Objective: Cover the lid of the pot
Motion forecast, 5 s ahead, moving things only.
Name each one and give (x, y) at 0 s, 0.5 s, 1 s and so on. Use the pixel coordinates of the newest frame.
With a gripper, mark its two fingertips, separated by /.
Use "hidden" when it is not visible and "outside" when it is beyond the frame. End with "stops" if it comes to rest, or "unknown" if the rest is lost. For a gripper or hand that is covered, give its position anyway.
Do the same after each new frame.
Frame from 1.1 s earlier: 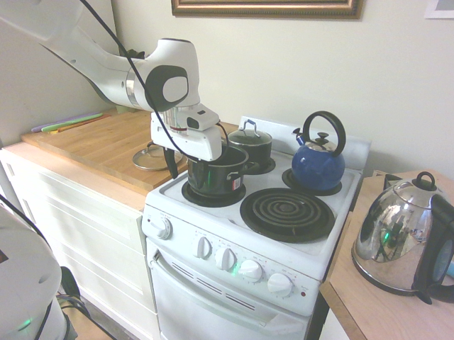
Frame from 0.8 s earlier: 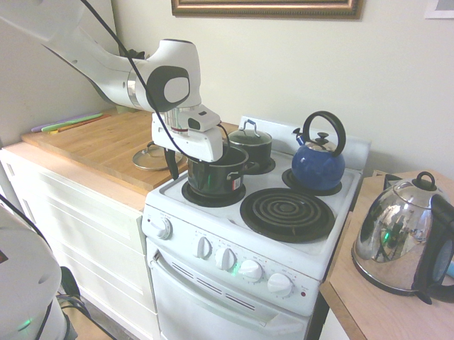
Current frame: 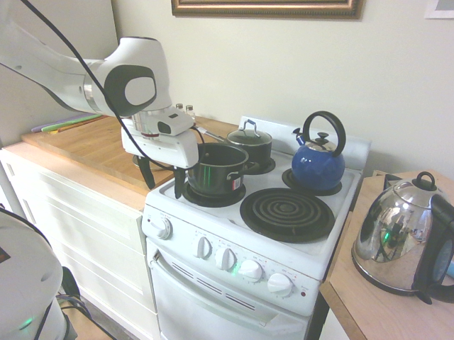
glass pot lid with black handle: (157, 157) (157, 157) (157, 157) (157, 157) (157, 157) (157, 157) (157, 157) (157, 156) (156, 156) (154, 155) (158, 147)
robot gripper: (152, 189)/(178, 198) (125, 185)/(151, 191) (119, 169)/(143, 174) (128, 160)/(145, 165) (136, 151)/(147, 157) (144, 145)/(149, 151) (148, 146)/(152, 152) (150, 147)/(155, 153) (151, 147)/(154, 151) (152, 147)/(154, 150) (157, 138)/(159, 140)

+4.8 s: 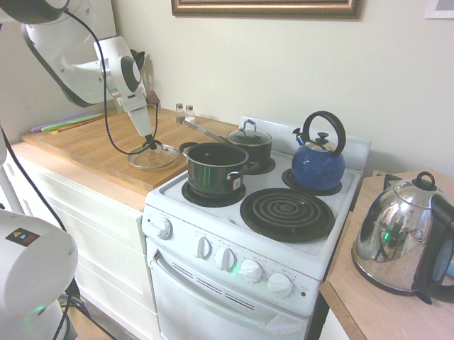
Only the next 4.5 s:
glass pot lid with black handle: (153, 155) (166, 134) (180, 112) (192, 99) (201, 118) (209, 137) (216, 151) stops
robot gripper: (152, 147)/(154, 149) (166, 125)/(168, 127) (179, 102)/(181, 104) (192, 88)/(194, 90) (201, 108)/(204, 110) (210, 127)/(213, 130) (217, 142)/(220, 145) (216, 142)/(219, 145) (205, 128)/(211, 136) (192, 114)/(203, 127)

